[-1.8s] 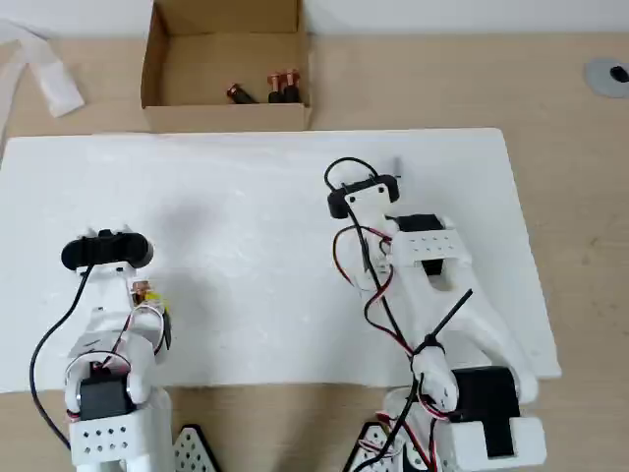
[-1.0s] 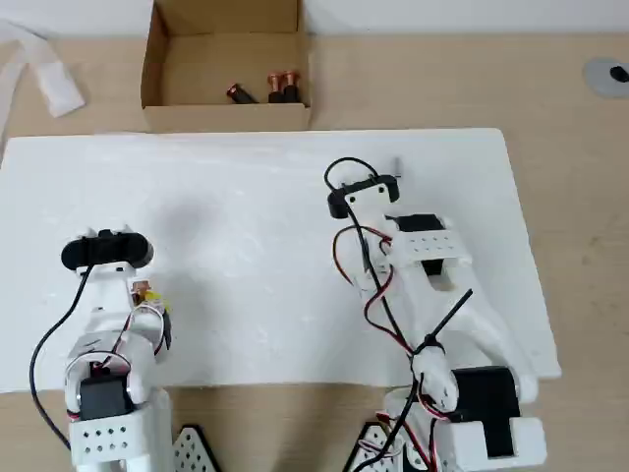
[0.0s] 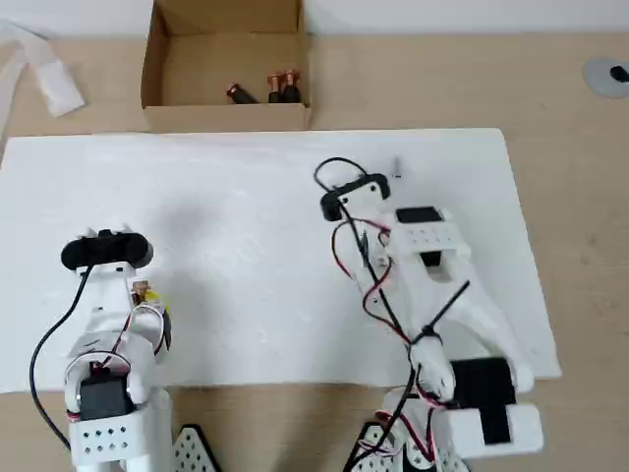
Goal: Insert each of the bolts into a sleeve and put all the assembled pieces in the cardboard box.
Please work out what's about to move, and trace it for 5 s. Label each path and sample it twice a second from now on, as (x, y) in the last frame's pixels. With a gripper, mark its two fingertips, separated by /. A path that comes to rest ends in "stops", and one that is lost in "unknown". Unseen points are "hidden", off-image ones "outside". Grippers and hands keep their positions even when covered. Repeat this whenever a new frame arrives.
copper bolt: (141, 291) (141, 291) (141, 291) (141, 291) (141, 291) (141, 291) (141, 291) (141, 291) (134, 275) (105, 226) (103, 176)
black sleeve: hidden hidden hidden hidden hidden hidden hidden (387, 243) (390, 240) hidden (404, 170)
left gripper: (134, 293)/(146, 292) (134, 293)/(146, 292) (134, 293)/(146, 292) (134, 293)/(146, 292) (134, 293)/(146, 292) (134, 293)/(146, 292) (134, 293)/(146, 292) (134, 293)/(146, 292) (127, 278)/(140, 276) (100, 231)/(113, 228) (97, 181)/(111, 178)
right gripper: (368, 262)/(380, 256) (377, 216)/(391, 205) (385, 218)/(399, 201) (393, 233)/(406, 208) (395, 243)/(406, 216) (394, 250)/(402, 225) (393, 251)/(399, 227) (390, 250)/(395, 233) (391, 247)/(397, 232) (401, 192)/(416, 182) (397, 179)/(417, 174)

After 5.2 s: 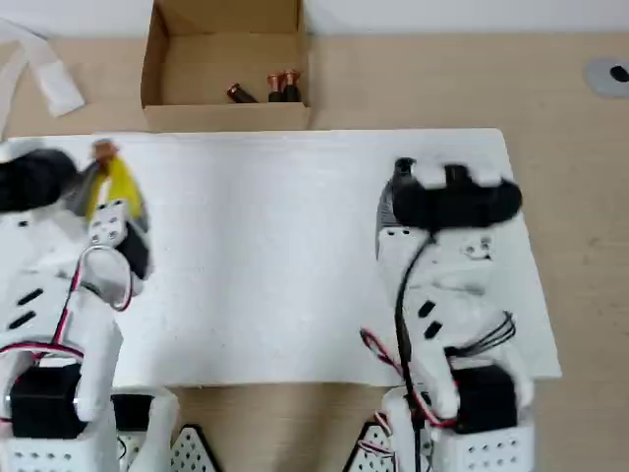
copper bolt: (105, 156) (150, 156) (194, 155) (239, 154) (227, 168) (239, 169) (247, 172) (243, 176) (244, 175) (247, 176) (250, 178)
black sleeve: (404, 170) (356, 196) (309, 223) (261, 249) (264, 246) (267, 246) stops
left gripper: (99, 161)/(114, 158) (143, 160)/(158, 159) (186, 159)/(202, 160) (230, 158)/(246, 160) (219, 173)/(236, 175) (230, 175)/(248, 176) (238, 178)/(256, 179) (234, 181)/(253, 183) (234, 180)/(254, 182) (238, 181)/(256, 183) (241, 183)/(258, 185)
right gripper: (393, 179)/(415, 177) (346, 205)/(367, 198) (299, 231)/(320, 218) (252, 258)/(272, 239) (254, 254)/(275, 236) (257, 255)/(276, 235) (258, 256)/(276, 235) stops

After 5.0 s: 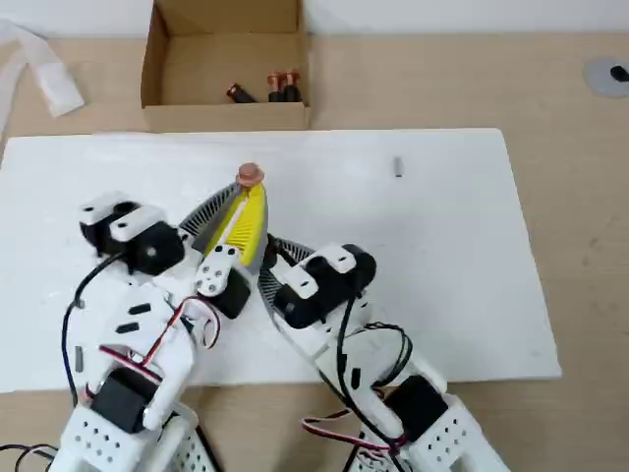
copper bolt: (250, 178) (259, 196) (266, 211) (294, 197) (316, 187) hidden hidden hidden hidden hidden hidden
black sleeve: (269, 250) (273, 243) (276, 236) (300, 219) (317, 206) hidden hidden hidden hidden hidden hidden
left gripper: (241, 183)/(258, 185) (249, 199)/(267, 203) (255, 214)/(274, 219) (209, 210)/(223, 213) (157, 214)/(168, 215) (136, 231)/(146, 230) (142, 240)/(151, 239) (144, 243)/(152, 242) (145, 247)/(153, 247) (142, 256)/(150, 255) (137, 265)/(145, 264)
right gripper: (260, 260)/(278, 239) (265, 253)/(283, 234) (269, 247)/(286, 230) (290, 223)/(310, 209) (291, 158)/(313, 149) (269, 78)/(289, 72) (265, 70)/(284, 65) (256, 83)/(275, 77) (248, 94)/(268, 87) (252, 97)/(273, 88) (283, 110)/(304, 101)

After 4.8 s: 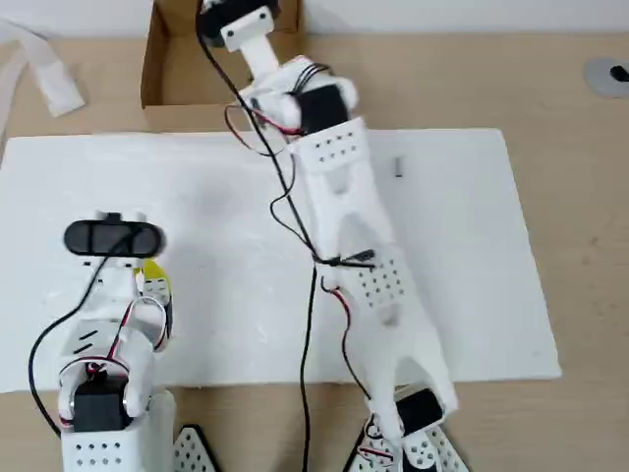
left gripper: (140, 261)/(148, 260) (132, 270)/(140, 269) (133, 281)/(141, 280) (133, 281)/(141, 280) (132, 278)/(139, 277) stops
right gripper: (255, 99)/(276, 88) (325, 126)/(346, 120) (356, 219)/(374, 214) (358, 259)/(374, 254) (355, 282)/(369, 277) (353, 300)/(366, 295) stops

